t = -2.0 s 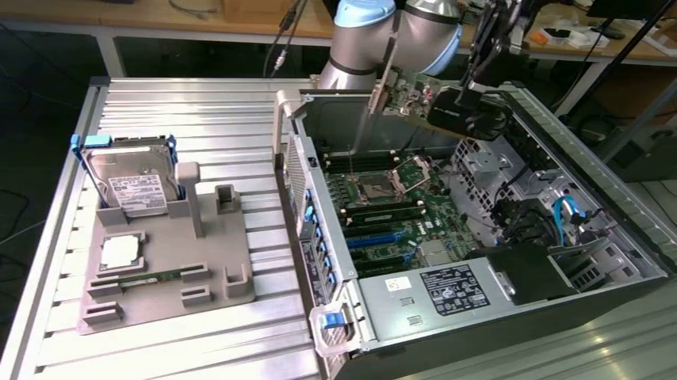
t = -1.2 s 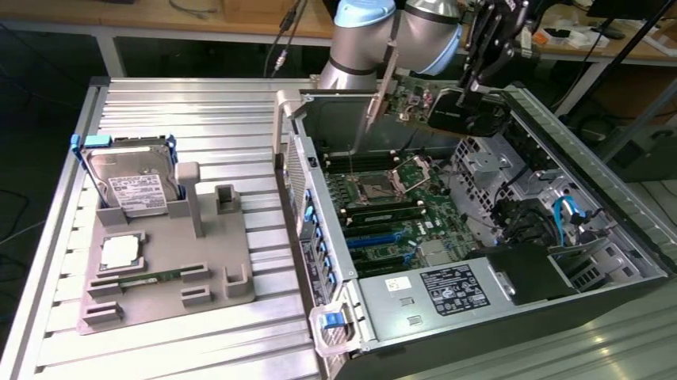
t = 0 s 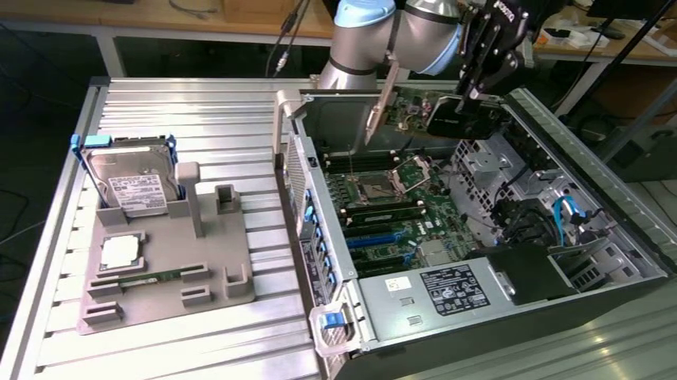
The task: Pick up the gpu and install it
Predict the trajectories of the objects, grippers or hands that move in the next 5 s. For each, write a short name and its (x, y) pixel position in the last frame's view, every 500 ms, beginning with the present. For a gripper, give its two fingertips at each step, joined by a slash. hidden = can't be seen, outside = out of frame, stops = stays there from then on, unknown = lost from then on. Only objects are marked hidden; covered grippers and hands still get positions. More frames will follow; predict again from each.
graphics card: (435, 113) (433, 118) (432, 123) (432, 127) (430, 133) (427, 139) (424, 146) (420, 153) (417, 159) (415, 164) (412, 167)
gripper: (461, 100)/(465, 109) (458, 106)/(462, 115) (456, 110)/(461, 119) (455, 112)/(461, 121) (453, 116)/(459, 125) (450, 122)/(456, 131) (447, 128)/(453, 137) (444, 134)/(450, 143) (438, 140)/(444, 149) (434, 143)/(440, 152) (432, 146)/(438, 155)

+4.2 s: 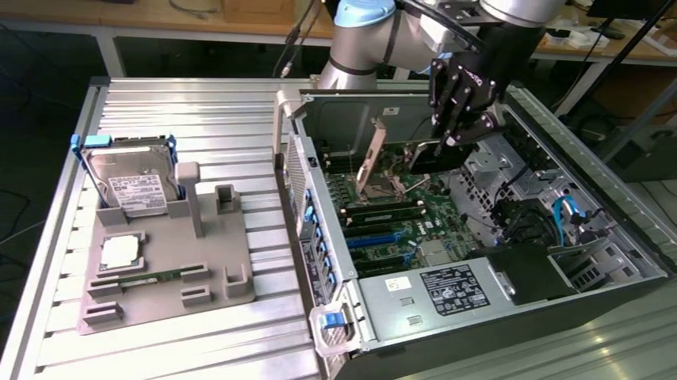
graphics card: (416, 161) (414, 165) (412, 169) (410, 172) (408, 177) (406, 183) (404, 191) (403, 198) (400, 202) (395, 206) (392, 210)
gripper: (436, 141)/(442, 150) (433, 143)/(439, 152) (431, 148)/(437, 157) (429, 153)/(435, 162) (428, 159)/(433, 168) (427, 165)/(432, 174) (428, 174)/(433, 183) (428, 183)/(432, 192) (423, 187)/(428, 197) (417, 191)/(422, 200) (412, 195)/(416, 205)

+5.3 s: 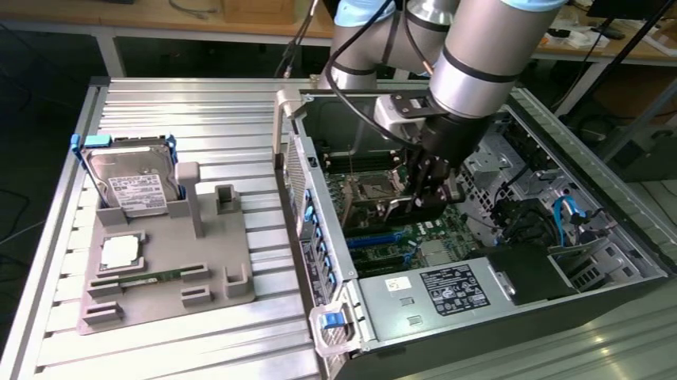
graphics card: (390, 212) (389, 214) (388, 216) (387, 218) (385, 220) (384, 221) (383, 223) stops
gripper: (410, 197)/(414, 207) (407, 201)/(411, 211) (403, 204)/(407, 213) (401, 205)/(405, 215) (401, 206)/(405, 216) (400, 207)/(404, 217) (397, 208)/(401, 218) (396, 210)/(400, 220) stops

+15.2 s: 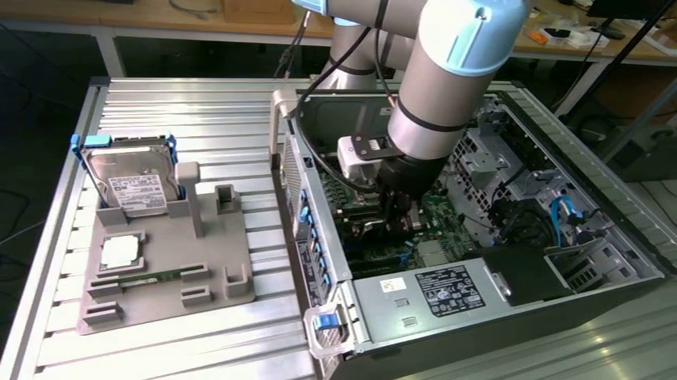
gripper: (380, 221)/(383, 230) (380, 221)/(383, 230) (380, 221)/(383, 231) (379, 221)/(383, 231) (379, 221)/(383, 231) (379, 219)/(384, 232) (381, 215)/(386, 229) (382, 211)/(388, 225) (384, 208)/(389, 222) (386, 212)/(388, 217) (387, 214)/(387, 215)

